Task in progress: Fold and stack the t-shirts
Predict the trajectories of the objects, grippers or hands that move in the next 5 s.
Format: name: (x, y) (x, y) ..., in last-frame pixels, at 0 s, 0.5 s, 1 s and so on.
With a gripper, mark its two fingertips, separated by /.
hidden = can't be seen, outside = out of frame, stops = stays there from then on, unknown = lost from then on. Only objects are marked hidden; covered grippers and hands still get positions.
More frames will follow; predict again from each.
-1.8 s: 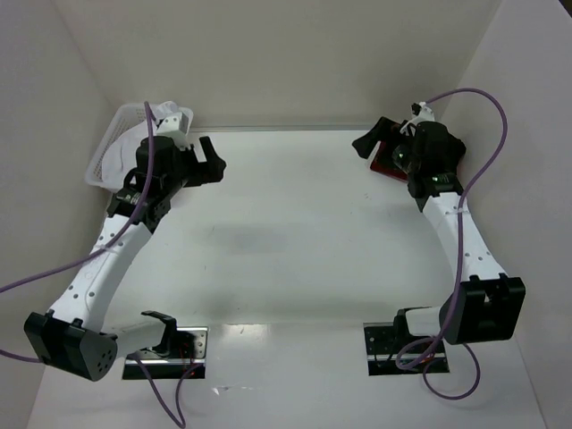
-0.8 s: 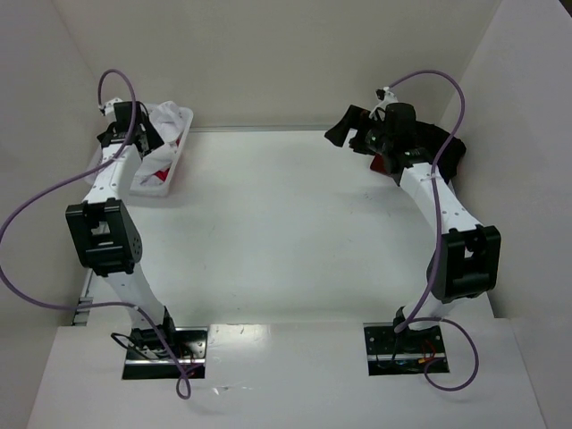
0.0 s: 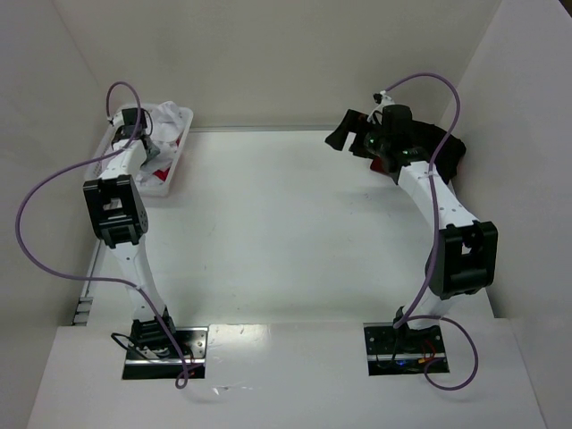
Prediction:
white t-shirt: (143, 149) (148, 134) (237, 193) (317, 256) (333, 271) (333, 271) (333, 271) (333, 271) (324, 234) (313, 209) (310, 211)
robot's left gripper: (143, 161)/(150, 156) (133, 121)/(133, 121) (218, 89)/(220, 90) (220, 176)/(246, 177) (260, 217)/(283, 219) (257, 225)/(282, 224) (236, 254)/(262, 245) (235, 256)/(260, 246) (234, 256)/(260, 246) (236, 262)/(262, 253) (214, 237)/(237, 222)
robot's right gripper: (326, 140)/(349, 146) (335, 135)/(359, 141) (365, 144)/(392, 147) (363, 163)/(390, 168) (349, 199)/(375, 207) (313, 206)/(338, 207) (291, 218)/(313, 212) (294, 221)/(309, 216) (301, 200)/(301, 200) (292, 148)/(317, 143) (304, 190)/(331, 186)

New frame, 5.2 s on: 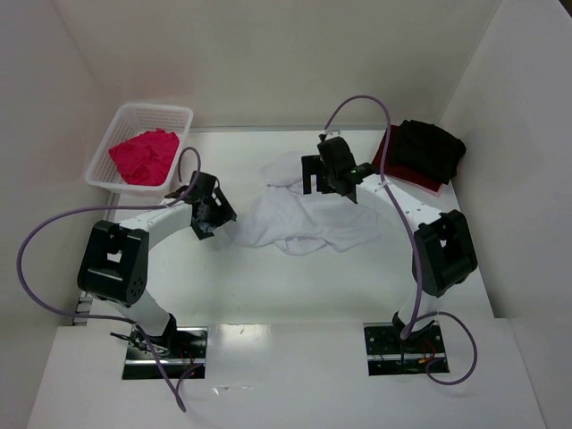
white t-shirt: (310, 211) (310, 211) (310, 211) (310, 211) (309, 211) (308, 211) (308, 211) (302, 205) (274, 146) (286, 195) (286, 224)
robot's left gripper: (213, 233)/(233, 219) (218, 225)/(235, 214) (229, 222)/(229, 222) (225, 222)/(225, 222) (220, 232)/(220, 232) (220, 232)/(220, 232) (219, 234)/(219, 234) (207, 223)/(207, 223) (166, 155)/(166, 155) (87, 162)/(87, 162) (75, 176)/(75, 176)
robot's right gripper: (307, 186)/(335, 184) (310, 185)/(337, 184) (306, 175)/(334, 172) (280, 164)/(304, 158) (251, 168)/(274, 159) (254, 177)/(274, 169) (260, 173)/(269, 170) (265, 165)/(265, 165) (348, 42)/(348, 42) (466, 81)/(466, 81) (424, 103)/(424, 103)

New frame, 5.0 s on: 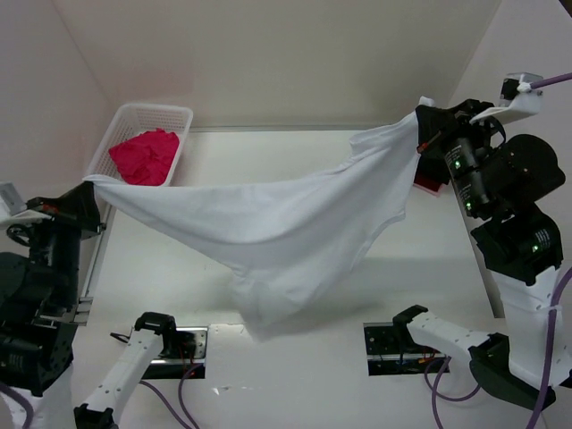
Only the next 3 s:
white t-shirt: (286, 225) (290, 219) (286, 248) (284, 250) (286, 252) stops
robot's left gripper: (89, 177)/(89, 177) (160, 219)/(160, 219) (182, 259)/(208, 246) (203, 216)/(229, 210) (246, 216)/(269, 220) (263, 219)/(283, 224) (266, 224)/(284, 229)
robot's right gripper: (419, 104)/(419, 104) (379, 118)/(379, 118) (351, 147)/(351, 147) (345, 154)/(345, 154) (346, 164)/(346, 164) (363, 186)/(363, 186) (370, 192)/(370, 192)

